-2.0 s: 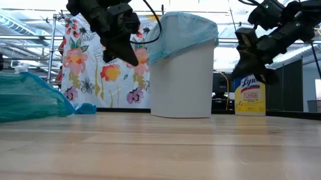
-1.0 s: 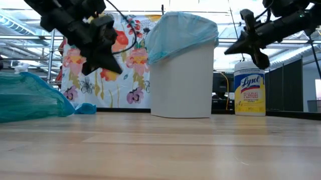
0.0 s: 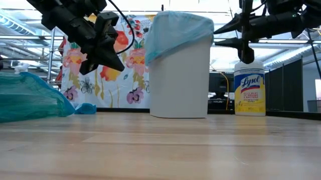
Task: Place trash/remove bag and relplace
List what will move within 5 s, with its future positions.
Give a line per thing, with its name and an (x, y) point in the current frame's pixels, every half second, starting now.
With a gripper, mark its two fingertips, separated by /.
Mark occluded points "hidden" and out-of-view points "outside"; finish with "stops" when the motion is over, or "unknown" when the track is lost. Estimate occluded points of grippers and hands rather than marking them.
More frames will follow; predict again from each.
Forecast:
white trash bin: (180, 67) (180, 67) (179, 67) (182, 65) (194, 62) (202, 60) (206, 55) (213, 57) stops
light blue trash bag: (178, 36) (178, 36) (177, 34) (179, 31) (186, 24) (190, 18) (186, 15) (194, 14) stops
robot's left gripper: (123, 69)/(123, 69) (123, 69)/(123, 69) (123, 69)/(123, 69) (123, 69)/(123, 69) (123, 69)/(123, 69) (122, 69)/(122, 69) (137, 61)/(137, 61) (141, 66)/(141, 66) stops
robot's right gripper: (213, 34)/(214, 43) (210, 35)/(211, 44) (209, 36)/(209, 39) (216, 15)/(216, 15) outside outside outside outside stops

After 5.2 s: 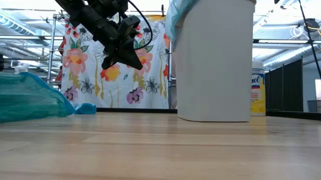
robot's left gripper: (141, 67)/(141, 67) (143, 64)/(143, 64) (155, 47)/(155, 47) (162, 51)/(163, 48) (171, 54)/(174, 47) (169, 50)/(171, 47) (165, 38)/(167, 37) (169, 30)/(172, 28) (177, 29)/(178, 28) (173, 20)/(173, 20) outside
robot's right gripper: outside outside (200, 1)/(200, 1) (200, 0)/(200, 0) stops

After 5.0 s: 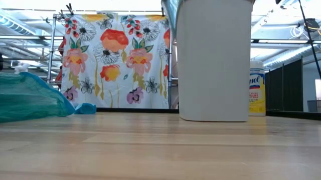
light blue trash bag: (192, 10) (191, 9) (191, 9) (190, 9) (186, 11) stops
robot's left gripper: outside outside outside outside outside (162, 1)/outside (163, 1)/outside (162, 3)/outside outside (140, 5)/(141, 4) (130, 24)/(130, 23)
robot's right gripper: outside outside outside outside outside outside outside outside outside (234, 3)/(234, 5) (244, 11)/(244, 11)

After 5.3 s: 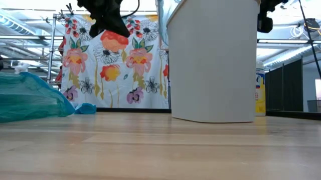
robot's left gripper: (129, 34)/(129, 34) (141, 40)/(141, 40) (153, 51)/(153, 51) (158, 24)/(158, 24) (142, 28)/(142, 28) (152, 41)/(152, 41) (160, 44)/(160, 44) (161, 40)/(161, 40) (160, 34)/(160, 34) (161, 9)/(161, 9) (154, 9)/(154, 9)
robot's right gripper: (236, 20)/(236, 20) (234, 33)/(234, 33) (217, 36)/(217, 36) (209, 22)/(209, 22) (223, 19)/(223, 19) (226, 23)/(226, 23) (226, 23)/(226, 23) (226, 26)/(226, 26) (217, 25)/(217, 25) (206, 8)/(206, 8) (213, 8)/(213, 8)

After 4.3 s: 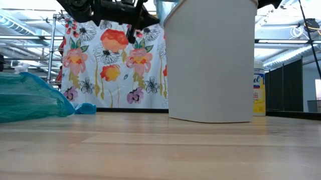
robot's left gripper: (158, 20)/(158, 20) (164, 2)/(164, 2) (138, 16)/(138, 16) (135, 34)/(135, 34) (139, 44)/(139, 44) (139, 44)/(139, 44) (139, 44)/(139, 44) (140, 44)/(140, 44) (142, 40)/(142, 40) (143, 39)/(143, 39) (145, 37)/(147, 32)
robot's right gripper: (210, 18)/(210, 18) (207, 6)/(207, 6) (226, 5)/(226, 5) (229, 9)/(229, 9) (226, 12)/(226, 12) stops

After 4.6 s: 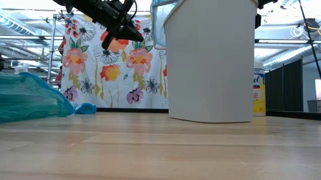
light blue trash bag: (181, 12) (184, 10) (187, 8) (191, 6) (191, 6) (192, 5) (193, 5) (193, 5) (194, 4) (198, 3) (203, 3)
robot's left gripper: (142, 39)/(143, 39) (150, 36)/(152, 31) (162, 25)/(162, 25) outside outside outside outside outside outside outside outside
robot's right gripper: (225, 13)/(225, 13) (225, 13)/(225, 13) (224, 13)/(224, 13) (217, 1)/(217, 1) outside outside outside outside outside outside outside

